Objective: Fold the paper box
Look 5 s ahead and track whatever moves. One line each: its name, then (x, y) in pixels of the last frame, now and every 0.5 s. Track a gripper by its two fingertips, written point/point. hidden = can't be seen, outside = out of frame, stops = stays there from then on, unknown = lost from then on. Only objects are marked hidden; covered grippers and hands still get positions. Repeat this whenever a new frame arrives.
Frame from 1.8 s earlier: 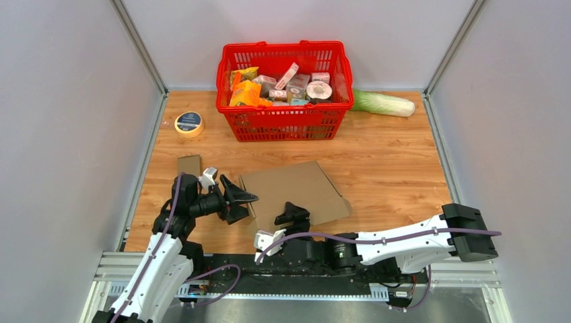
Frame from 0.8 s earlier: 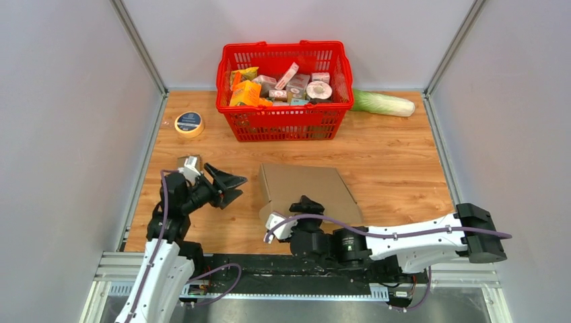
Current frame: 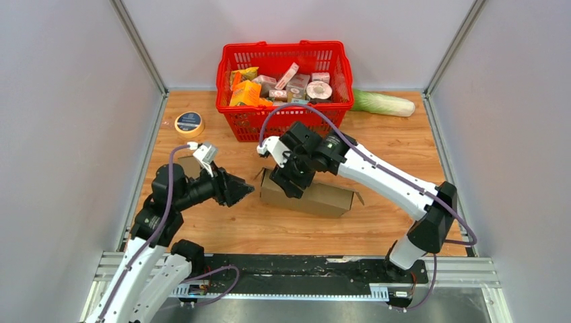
robot's left gripper: (245, 180)/(253, 186) (248, 165)/(260, 172) (254, 169)/(261, 173) (260, 170)/(260, 170) (264, 168)/(264, 168) (262, 172)/(262, 172) (259, 175)/(259, 175) stops
robot's right gripper: (290, 194)/(297, 179) (287, 190)/(294, 176) (287, 191)/(294, 176) (287, 190)/(294, 176) (288, 190)/(295, 175) (287, 190)/(296, 174) (305, 169)/(329, 156) (338, 194)/(355, 189) (345, 189)/(355, 187) (350, 191)/(351, 190) (347, 189)/(347, 189)

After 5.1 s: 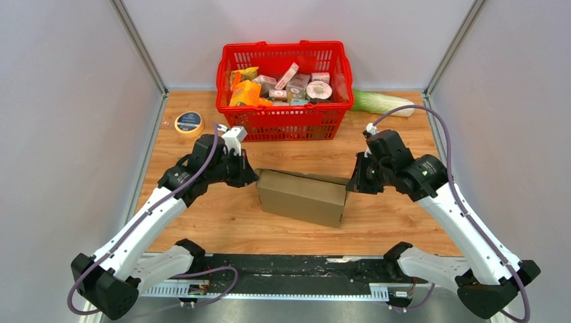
brown cardboard box: (302, 197) (303, 198) (301, 198) (298, 197) (298, 194) (296, 192) (295, 193) (296, 201) (297, 215) (296, 246) (296, 246)
robot's left gripper: (259, 178)/(259, 178) (259, 179)/(259, 179) (258, 178)/(258, 178) (255, 180)/(255, 180) (254, 180)/(254, 180) (254, 181)/(256, 182) (253, 160)/(256, 161) (278, 172)/(278, 172) (272, 186)/(272, 186) (257, 184)/(266, 186) (281, 181)/(286, 181)
robot's right gripper: (347, 188)/(347, 188) (347, 190)/(347, 190) (343, 195)/(344, 195) (338, 182)/(362, 188) (334, 181)/(346, 186) (330, 186)/(341, 189) (327, 188)/(344, 191) (329, 168)/(337, 169) (317, 172)/(318, 172) (320, 203)/(335, 203) (314, 278)/(314, 278)

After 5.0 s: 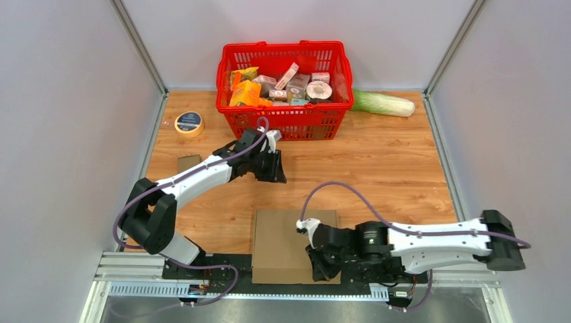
brown cardboard box: (296, 246) (291, 224) (286, 205) (282, 205) (280, 207) (281, 208) (281, 207) (282, 206) (283, 197) (285, 192) (288, 191)
robot's left gripper: (281, 181)/(286, 181) (273, 175)/(279, 176) (262, 162)/(267, 163) (267, 178)/(269, 178) (257, 179)/(262, 179) (241, 208)/(244, 208) (247, 212)/(248, 212) (247, 212)/(248, 212) (241, 209)/(251, 210) (242, 175)/(250, 175) (256, 161)/(260, 161)
robot's right gripper: (314, 278)/(314, 278) (325, 215)/(325, 215) (330, 216)/(330, 216) (314, 209)/(314, 209) (314, 212)/(314, 212) (302, 243)/(302, 243) (300, 245)/(300, 245) (298, 246)/(298, 246) (304, 238)/(308, 239) (331, 180)/(332, 180) (323, 162)/(323, 162)

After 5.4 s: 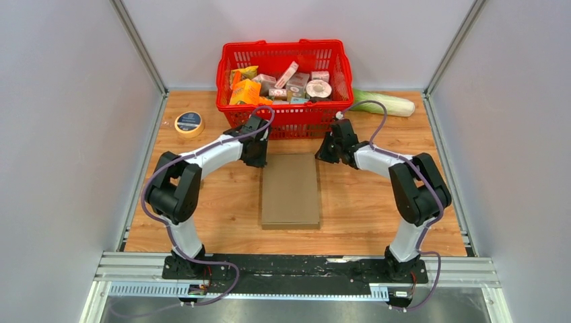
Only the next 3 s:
robot's left gripper: (261, 166)/(264, 166) (240, 180)/(246, 180) (255, 211)/(256, 211) (263, 225)/(263, 225) (261, 226)/(262, 226) (246, 215)/(251, 216) (205, 171)/(222, 176)
robot's right gripper: (314, 156)/(314, 156) (341, 190)/(341, 190) (326, 231)/(326, 231) (318, 239)/(318, 239) (322, 228)/(322, 228) (338, 219)/(340, 219) (363, 181)/(389, 177)

